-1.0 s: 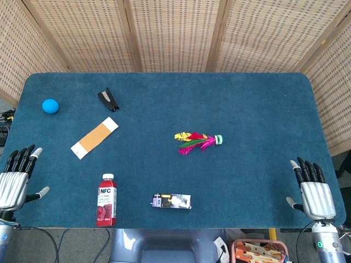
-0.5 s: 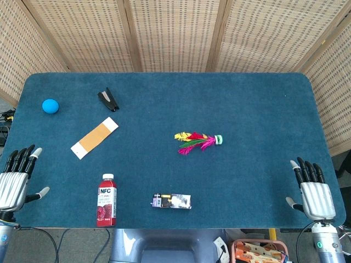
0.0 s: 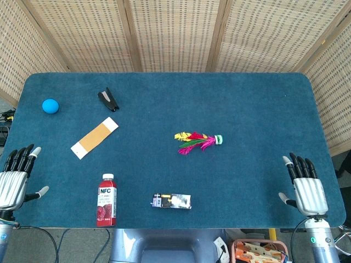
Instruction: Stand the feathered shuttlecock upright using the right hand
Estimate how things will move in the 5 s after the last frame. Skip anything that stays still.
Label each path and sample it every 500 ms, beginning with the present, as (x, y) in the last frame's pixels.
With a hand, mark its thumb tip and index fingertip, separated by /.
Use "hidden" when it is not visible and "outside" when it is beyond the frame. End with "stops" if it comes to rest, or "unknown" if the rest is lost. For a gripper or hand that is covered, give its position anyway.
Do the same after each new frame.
colorful feathered shuttlecock: (198, 142) (198, 142) (198, 142) (198, 142) (198, 142) (198, 142) (198, 142) (198, 142) (198, 142) (197, 141) (199, 135)
right robot hand: (280, 194)/(284, 157) (243, 168)/(240, 145) (212, 163)/(210, 144) (192, 155)/(191, 138) (186, 153)/(185, 137) (186, 151)/(185, 136) (187, 148)/(186, 137) (187, 146)/(187, 138) (187, 145)/(187, 138) (186, 142)/(186, 136) (195, 133)/(197, 128)

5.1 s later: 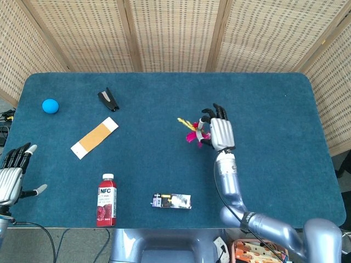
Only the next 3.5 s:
colorful feathered shuttlecock: (200, 133) (224, 128) (233, 130) (242, 132) (246, 134) (251, 135) (254, 137) (254, 138)
right robot hand: (197, 130)/(200, 126) (225, 125)/(227, 122) (237, 126)/(241, 123) (247, 128)/(251, 126) (251, 130)/(255, 128) (258, 132)/(265, 128) (267, 137)/(286, 118) (276, 167)/(290, 138)

